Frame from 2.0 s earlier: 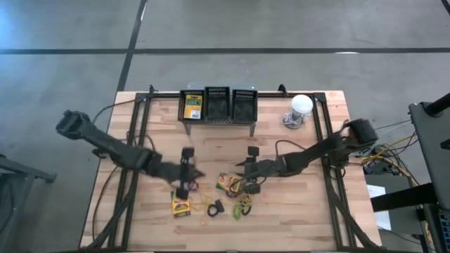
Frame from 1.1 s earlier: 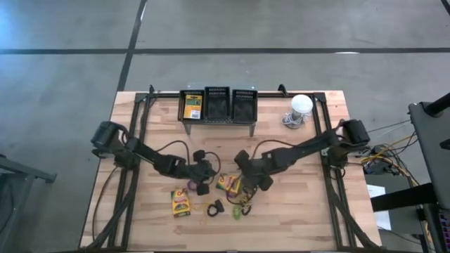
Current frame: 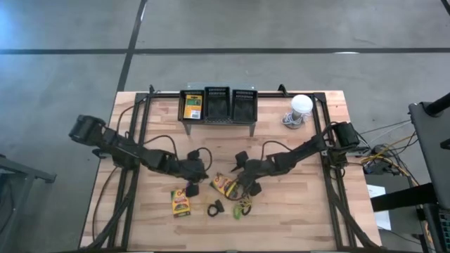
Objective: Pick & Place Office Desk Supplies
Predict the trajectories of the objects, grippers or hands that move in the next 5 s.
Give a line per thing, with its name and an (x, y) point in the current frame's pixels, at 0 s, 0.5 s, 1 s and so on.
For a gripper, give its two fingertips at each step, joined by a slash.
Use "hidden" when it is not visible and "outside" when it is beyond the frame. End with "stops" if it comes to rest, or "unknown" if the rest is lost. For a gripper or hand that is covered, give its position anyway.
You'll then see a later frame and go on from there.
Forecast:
yellow crayon box: (224, 186) (222, 186) (220, 186) (218, 185) (219, 177) (215, 168) (214, 166) (213, 167) (211, 170) (206, 159) (195, 125)
black hair tie: (219, 206) (217, 203) (215, 200) (212, 196) (204, 186) (206, 180) stops
robot's left gripper: (208, 177)/(208, 177) (215, 184)/(215, 184) (217, 176)/(217, 176) (219, 173)/(219, 174) (211, 169)/(210, 177) (205, 169)/(205, 178) (205, 159)/(207, 172) (208, 162)/(210, 175) (212, 170)/(213, 175) (208, 169)/(208, 172) (192, 115)/(192, 117)
robot's right gripper: (235, 183)/(231, 173) (233, 186)/(228, 177) (226, 189)/(221, 181) (224, 186)/(222, 182) (222, 180)/(222, 179) (219, 168)/(219, 167) (218, 165)/(218, 164) (218, 170)/(218, 168) (217, 170)/(217, 169) (218, 170)/(218, 164) (220, 170)/(220, 163)

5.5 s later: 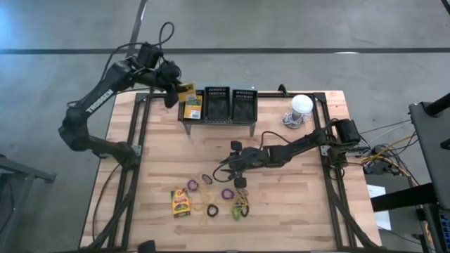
yellow crayon box: (185, 92) (191, 104) (193, 106) stops
robot's left gripper: (186, 90)/(187, 91) (190, 99)/(191, 102) (194, 96)/(195, 101) (193, 91)/(195, 97) (195, 93)/(196, 98) (205, 111)/(206, 117) (205, 161)/(205, 167) (200, 158)/(200, 164) (192, 160)/(192, 166) (194, 158)/(193, 161) (201, 176)/(200, 180)
robot's right gripper: (220, 170)/(220, 164) (220, 170)/(220, 164) (220, 170)/(220, 165) (220, 169)/(220, 165) (220, 169)/(220, 165) (220, 169)/(220, 166) (216, 166)/(216, 163) stops

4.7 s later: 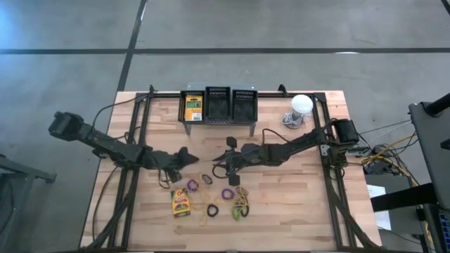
black hair tie: (207, 179) (207, 179) (207, 179) (207, 179) (207, 179) (207, 179) (207, 179) (207, 179) (207, 179) (207, 179) (208, 168)
robot's left gripper: (199, 160)/(197, 162) (202, 173)/(201, 178) (200, 169)/(198, 175) (199, 170)/(198, 175) (203, 169)/(201, 175) (203, 169)/(201, 175) (199, 173)/(198, 179) (197, 171)/(196, 177) (192, 165)/(193, 171) stops
robot's right gripper: (213, 165)/(213, 162) (213, 165)/(213, 162) (213, 165)/(213, 162) (213, 165)/(213, 162) (213, 170)/(213, 167) (210, 170)/(210, 167) (226, 181)/(225, 174) (229, 187)/(228, 179) (222, 193)/(222, 184) (207, 189)/(209, 180) (208, 181)/(208, 180)

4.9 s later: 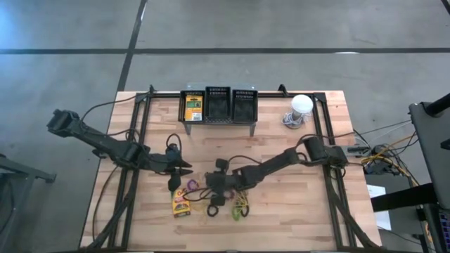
black hair tie: (208, 178) (207, 130) (216, 110) (219, 111) stops
purple hair tie: (228, 194) (228, 194) (228, 194) (228, 194) (228, 194) (228, 194) (228, 194) (228, 194) hidden (225, 126) (234, 112)
robot's right gripper: (207, 183)/(207, 181) (210, 137)/(210, 137) (216, 110)/(217, 108) (215, 110)/(218, 104) (213, 115)/(217, 106) (218, 129)/(220, 119) (228, 187)/(228, 177) (226, 192)/(226, 185) (225, 186)/(225, 186) (221, 151)/(221, 150) (238, 96)/(238, 96)

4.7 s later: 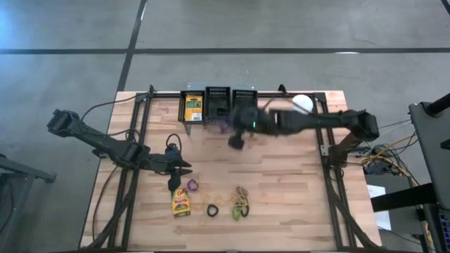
purple hair tie: (225, 126) (240, 102) (240, 111) stops
long yellow rubber band: (232, 200) (232, 200) (232, 200) (232, 200) (232, 200) (232, 200) (232, 200) (232, 200) (232, 198) (229, 151) (224, 108)
robot's left gripper: (191, 166)/(192, 171) (191, 166)/(192, 171) (191, 166)/(192, 171) (191, 166)/(192, 171) (192, 166)/(193, 171) (212, 183)/(212, 189) (222, 199)/(222, 205) (227, 200)/(227, 205) (229, 196)/(229, 196) (228, 151)/(228, 151) (216, 93)/(216, 93)
robot's right gripper: (225, 122)/(225, 121) (245, 99)/(245, 98) (242, 109)/(244, 106) (239, 128)/(241, 121) (243, 198)/(243, 192) (245, 189)/(246, 185) stops

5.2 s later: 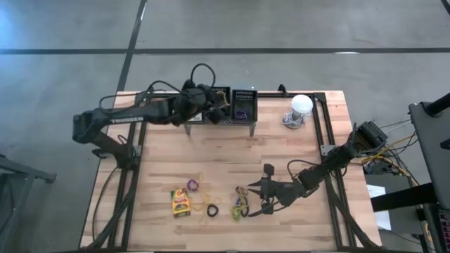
thin dark elastic band: (242, 192) (242, 192) (242, 192) (242, 192) (242, 192) (242, 192) (253, 194) (245, 190) (226, 146) (217, 107) (218, 109)
robot's left gripper: (215, 93)/(215, 93) (208, 94)/(214, 98) (214, 117)/(218, 124) (215, 186)/(215, 193) (221, 187)/(223, 193) stops
robot's right gripper: (247, 189)/(248, 186) (247, 189)/(248, 186) (248, 189)/(248, 186) (247, 189)/(247, 187) (247, 194)/(247, 187) (244, 195)/(245, 187) (253, 190)/(253, 189) (251, 210)/(251, 209) (218, 127)/(218, 127) (218, 104)/(218, 103) (219, 116)/(221, 108)

